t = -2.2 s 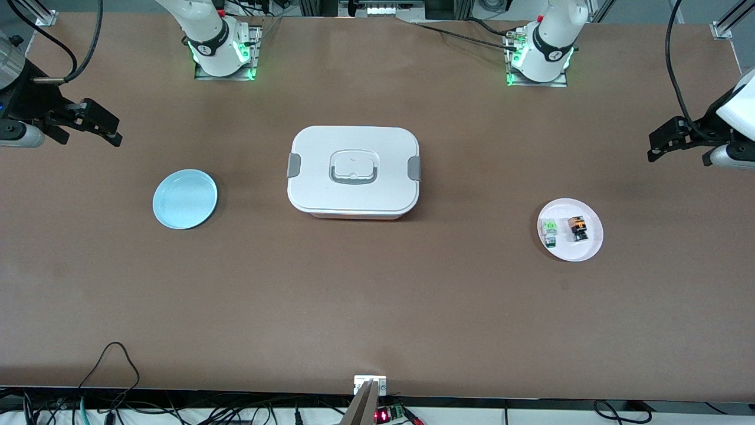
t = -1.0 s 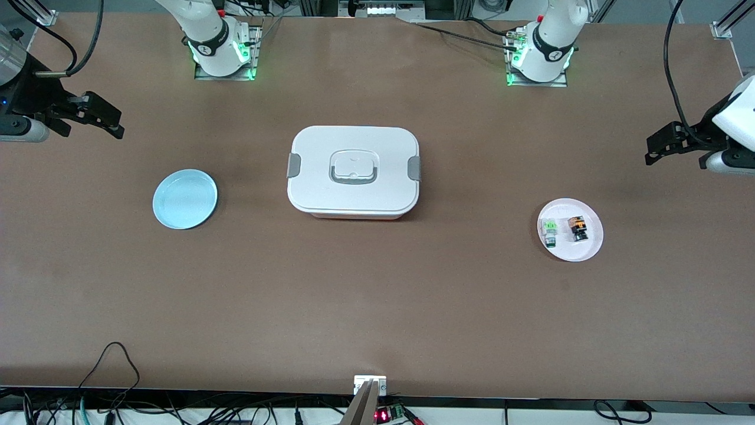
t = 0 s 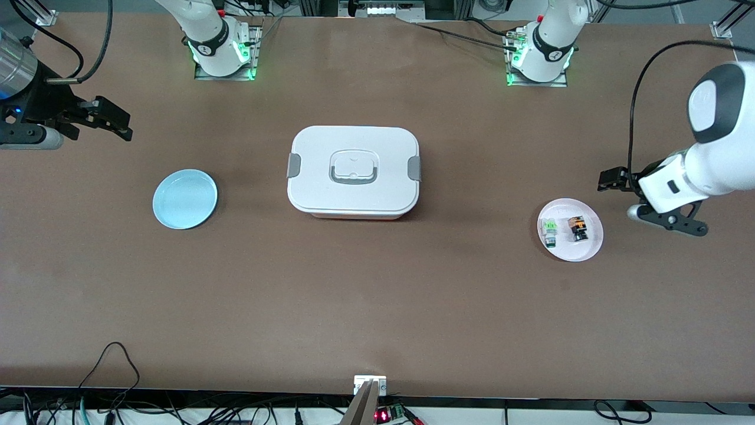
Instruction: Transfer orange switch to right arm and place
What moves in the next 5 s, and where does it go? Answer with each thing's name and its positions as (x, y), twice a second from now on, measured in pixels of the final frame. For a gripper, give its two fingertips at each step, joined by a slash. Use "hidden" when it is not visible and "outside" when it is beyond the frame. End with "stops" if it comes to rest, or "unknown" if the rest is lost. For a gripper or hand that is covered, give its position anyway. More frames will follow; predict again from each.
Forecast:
orange switch: (578, 228) (578, 228) (578, 228) (578, 228) (578, 228) (578, 228) (545, 222) (488, 209) (415, 166) (346, 125) (324, 111)
robot's left gripper: (601, 187)/(640, 198) (586, 210)/(613, 234) (580, 216)/(599, 243) (571, 215)/(587, 243) (572, 218)/(587, 246) (572, 223)/(583, 244) (543, 209)/(554, 230) (478, 196)/(483, 223) (390, 140)/(390, 176) (337, 101)/(339, 144) (318, 91)/(322, 135)
robot's right gripper: (78, 134)/(127, 135) (82, 137)/(131, 139) (85, 139)/(133, 141) (85, 139)/(132, 141) (85, 139)/(132, 141) (85, 139)/(132, 141) (85, 139)/(132, 141) (84, 139)/(132, 141) (87, 138)/(134, 139) (134, 119)/(161, 113) (159, 107)/(156, 98)

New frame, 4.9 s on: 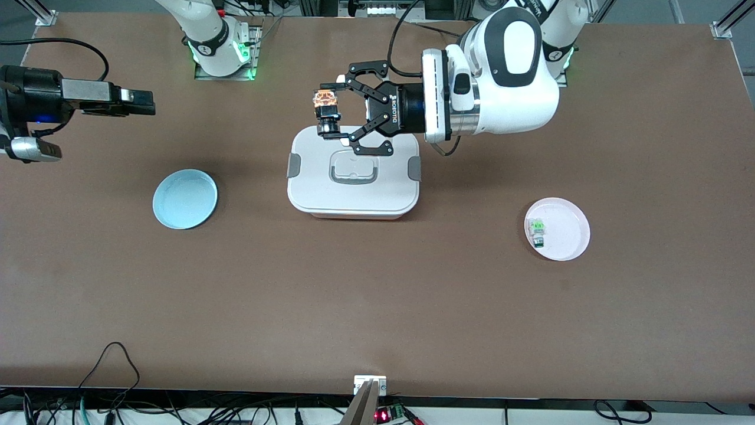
orange switch: (327, 112) (305, 99) (292, 91) (290, 90) (290, 90) (290, 90) (290, 90) (284, 102) (256, 128) (210, 160) (182, 189)
robot's left gripper: (319, 90)/(322, 134) (296, 77)/(301, 121) (280, 66)/(287, 110) (281, 68)/(288, 112) (281, 68)/(287, 112) (281, 67)/(288, 112) (284, 58)/(293, 117) (336, 104)/(353, 165) (453, 195)/(479, 244) (539, 243)/(572, 279) (590, 225)/(625, 252)
robot's right gripper: (156, 108)/(155, 99) (191, 103)/(176, 94) (249, 98)/(236, 89) (282, 82)/(271, 74) (297, 79)/(289, 73) (301, 76)/(297, 73) (300, 76)/(297, 73) (294, 87)/(295, 82) (254, 126)/(261, 116) (196, 161)/(202, 149) (165, 195)/(169, 184)

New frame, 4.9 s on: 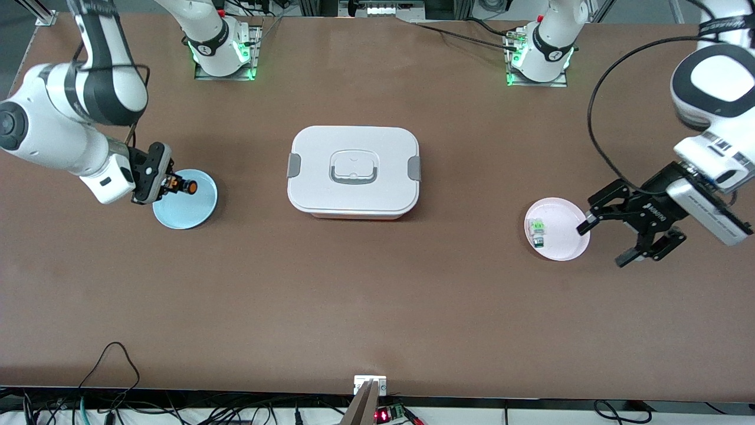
orange switch: (183, 185) (181, 200) (183, 201) stops
robot's left gripper: (580, 233)/(616, 263) (619, 202)/(658, 224) (640, 156)/(690, 165) (639, 154)/(690, 160) (624, 154)/(673, 154) (628, 156)/(677, 155) (633, 166)/(682, 165) stops
robot's right gripper: (170, 189)/(174, 177) (168, 203)/(171, 193) (176, 202)/(178, 192) (163, 216)/(172, 187) (138, 210)/(162, 184) (141, 186)/(175, 167) (107, 155)/(149, 147) (82, 138)/(127, 136) (74, 129)/(120, 129) (68, 131)/(117, 132) unknown

